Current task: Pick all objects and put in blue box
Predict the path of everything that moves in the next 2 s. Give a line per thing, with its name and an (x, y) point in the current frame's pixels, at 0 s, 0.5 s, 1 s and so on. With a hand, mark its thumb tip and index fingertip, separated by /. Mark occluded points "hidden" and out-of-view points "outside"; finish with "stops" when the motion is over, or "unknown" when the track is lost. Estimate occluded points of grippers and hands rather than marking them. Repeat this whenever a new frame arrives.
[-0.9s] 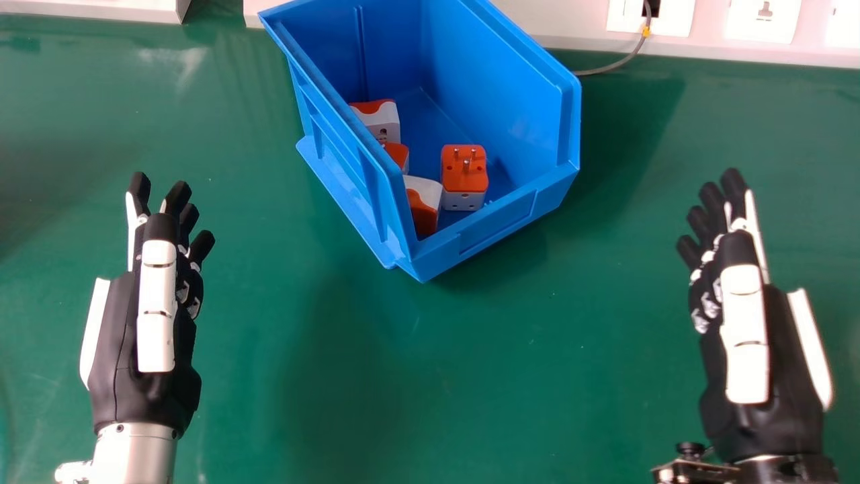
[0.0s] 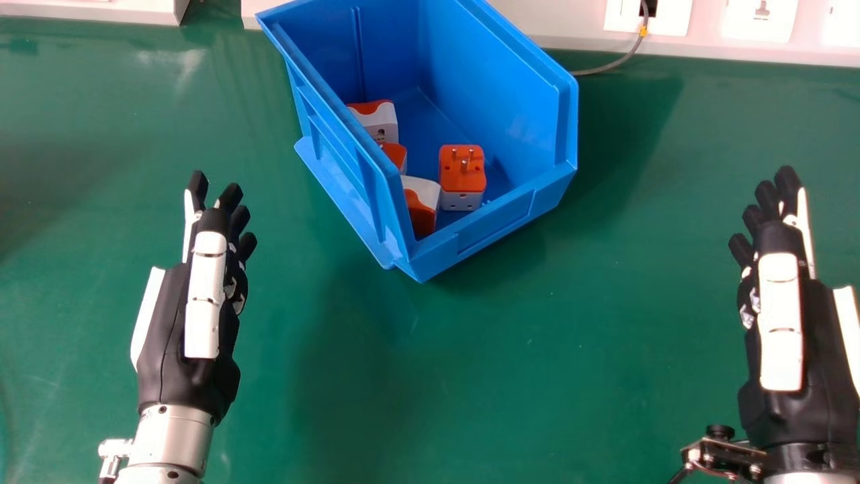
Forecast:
left robot hand: (214, 214)/(198, 177) (211, 215)/(195, 177) (214, 221)/(197, 177) (236, 235)/(220, 194) (255, 228)/(242, 187)
right robot hand: (774, 227)/(786, 172) (773, 230)/(774, 171) (799, 229)/(806, 168) (842, 247)/(853, 180) (850, 269)/(859, 196)

